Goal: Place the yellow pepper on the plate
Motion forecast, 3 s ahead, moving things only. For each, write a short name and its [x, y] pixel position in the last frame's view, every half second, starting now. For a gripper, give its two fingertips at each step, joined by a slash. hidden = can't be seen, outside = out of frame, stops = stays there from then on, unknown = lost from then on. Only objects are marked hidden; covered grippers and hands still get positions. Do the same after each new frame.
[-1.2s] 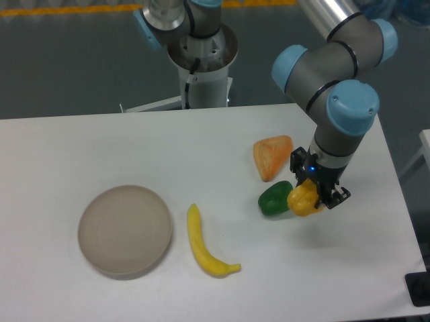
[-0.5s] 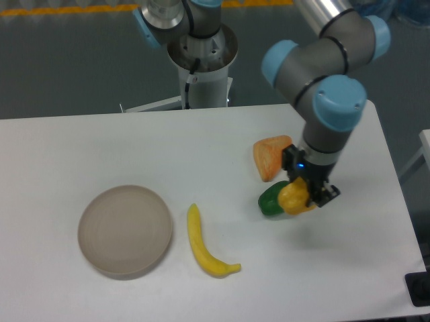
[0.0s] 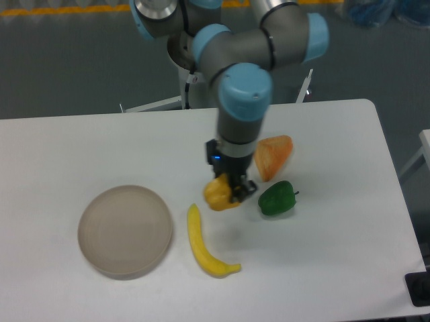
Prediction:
yellow pepper: [222, 193] [155, 201] [127, 224] [115, 230] stops
gripper: [231, 194]/[225, 186] [165, 200]/[159, 192] [134, 228]/[126, 217] [137, 233]/[117, 205] [221, 233]/[196, 206] [300, 215]/[271, 189] [315, 204]/[288, 178]

